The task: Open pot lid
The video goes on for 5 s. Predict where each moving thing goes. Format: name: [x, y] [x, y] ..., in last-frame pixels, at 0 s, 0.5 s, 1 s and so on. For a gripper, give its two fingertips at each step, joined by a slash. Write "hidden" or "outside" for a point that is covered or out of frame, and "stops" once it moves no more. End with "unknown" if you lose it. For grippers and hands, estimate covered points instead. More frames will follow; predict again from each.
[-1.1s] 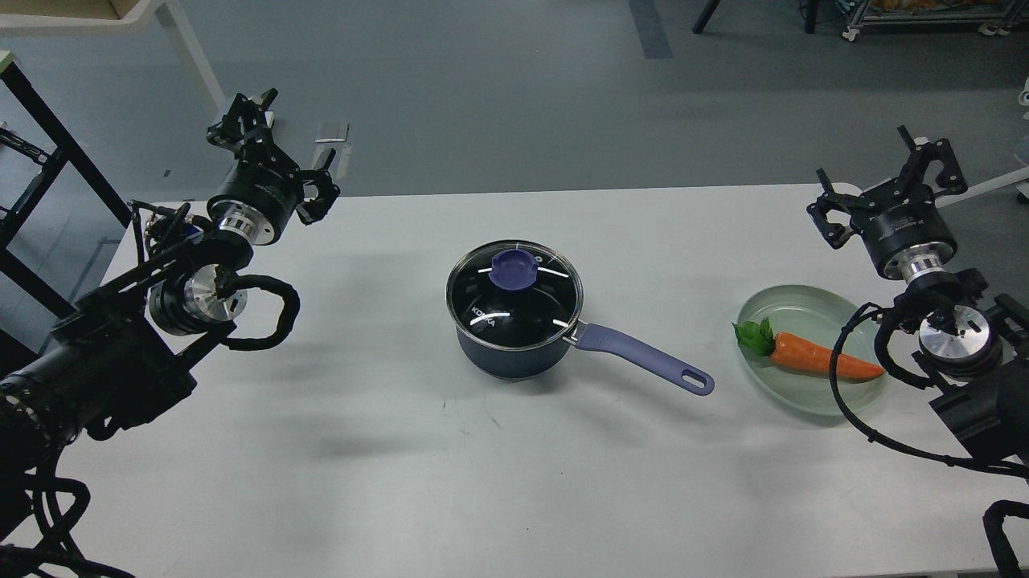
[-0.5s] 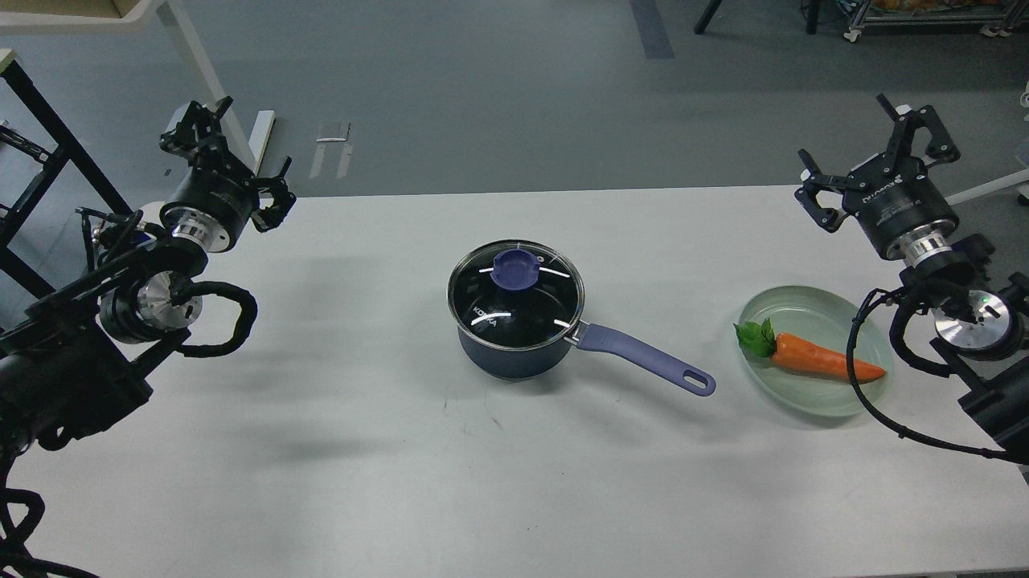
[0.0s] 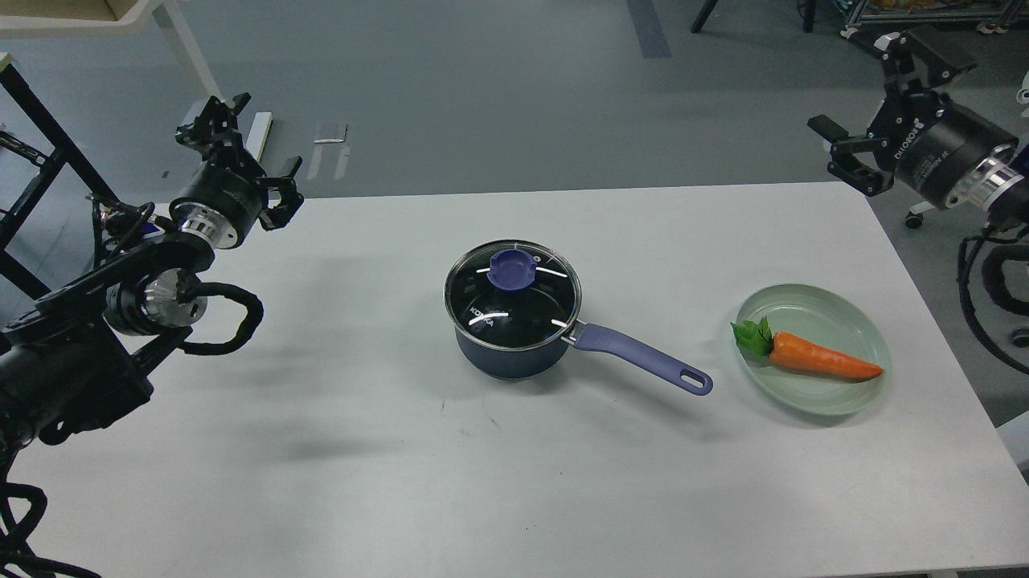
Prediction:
glass lid with purple knob: [514, 294] [514, 294] [514, 294] [514, 294] [514, 294] [513, 295] [511, 297] [509, 298] [504, 302] [491, 299] [430, 274]
robot's left gripper: [240, 100]/[290, 157] [247, 88]/[294, 147] [260, 81]/[301, 142] [239, 73]/[283, 135] [232, 62]/[275, 126] [410, 27]/[401, 82] [551, 228]/[509, 185] [552, 296]/[520, 240] [532, 305]/[501, 250] [528, 301]/[512, 275] [474, 263]/[457, 239]
robot's right gripper: [877, 36]/[826, 114] [683, 136]/[712, 180] [626, 331]/[671, 301] [611, 363]/[640, 326] [615, 361]/[628, 345] [613, 361]/[623, 348] [608, 364]/[618, 350] [607, 362]/[617, 348] [602, 367]/[612, 353] [599, 371]/[609, 357] [606, 365]/[616, 351]

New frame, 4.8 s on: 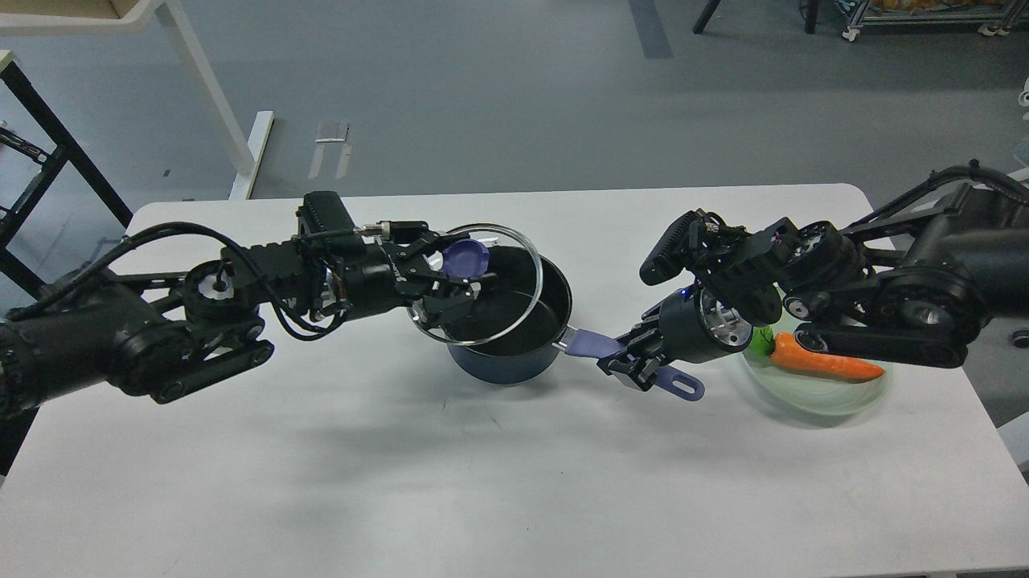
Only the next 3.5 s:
glass lid with purple knob: [474, 284] [342, 254] [262, 316] [235, 345] stops
robot's left gripper: [511, 291]/[496, 266] [360, 241]/[341, 220] [256, 319]/[233, 302] [259, 335]/[216, 305] [243, 244]/[186, 225] [234, 97]/[207, 138] [246, 59]/[262, 122] [238, 77]/[280, 138]
robot's right gripper: [601, 367]/[611, 353] [607, 366]/[617, 352] [606, 369]/[616, 355] [604, 374]/[624, 348] [586, 334]/[626, 292] [641, 60]/[686, 76] outside/[768, 66] [861, 32]/[795, 95]

